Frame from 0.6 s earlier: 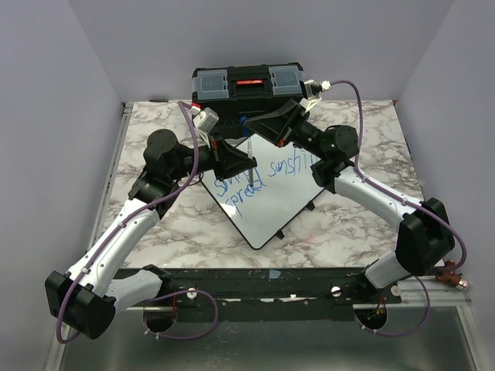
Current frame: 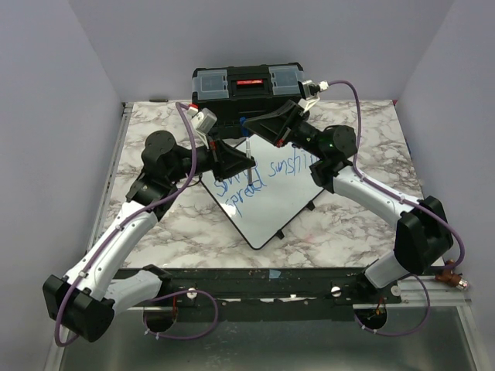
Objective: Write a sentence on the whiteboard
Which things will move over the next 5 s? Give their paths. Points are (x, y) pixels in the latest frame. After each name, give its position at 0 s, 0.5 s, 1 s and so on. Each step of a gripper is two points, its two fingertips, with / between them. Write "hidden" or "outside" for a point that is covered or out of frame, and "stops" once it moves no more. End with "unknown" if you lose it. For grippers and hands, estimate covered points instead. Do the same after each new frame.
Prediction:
white marker pen: (249, 162) (248, 162) (247, 163) (247, 163) (247, 163) (248, 162) (251, 163) (255, 162) (259, 154) (268, 148) (296, 179)
blue marker cap: (244, 127) (243, 127) (243, 127) (243, 127) (243, 128) (244, 132) (249, 140) (256, 139) (260, 130) (268, 126) (303, 160)
robot's left gripper: (254, 159)/(255, 160) (253, 160)/(254, 161) (253, 161)/(253, 162) (252, 161)/(253, 162) (252, 160)/(253, 161) (253, 158)/(254, 159) (254, 158)/(255, 159) (259, 156)/(260, 157) (263, 147)/(264, 147) (269, 145)/(270, 146) (302, 178)/(303, 179)
robot's right gripper: (244, 122)/(243, 122) (243, 123)/(243, 123) (243, 121)/(243, 121) (243, 121)/(243, 121) (243, 125)/(243, 125) (243, 128)/(243, 128) (249, 138)/(249, 138) (255, 137)/(255, 137) (259, 136)/(262, 135) (288, 123)/(314, 125) (322, 114)/(353, 120)

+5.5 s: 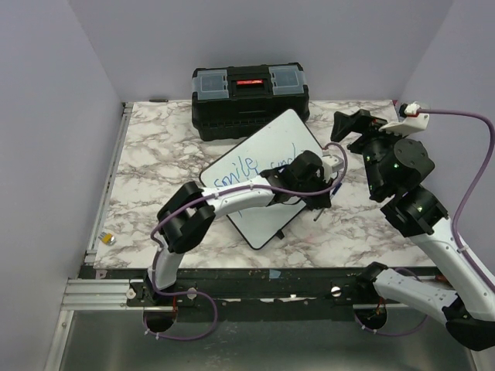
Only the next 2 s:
white marker pen: (326, 205) (320, 221) stops
blue marker cap: (336, 189) (330, 209) hidden (328, 206) (328, 206)
robot's left gripper: (328, 204)/(329, 205) (321, 211)/(326, 214) (316, 208)/(327, 220) (300, 164)/(317, 184) (238, 132)/(264, 149)
robot's right gripper: (338, 111)/(370, 120) (339, 111)/(370, 120) (336, 114)/(367, 122) (330, 118)/(359, 124) (319, 124)/(344, 129)

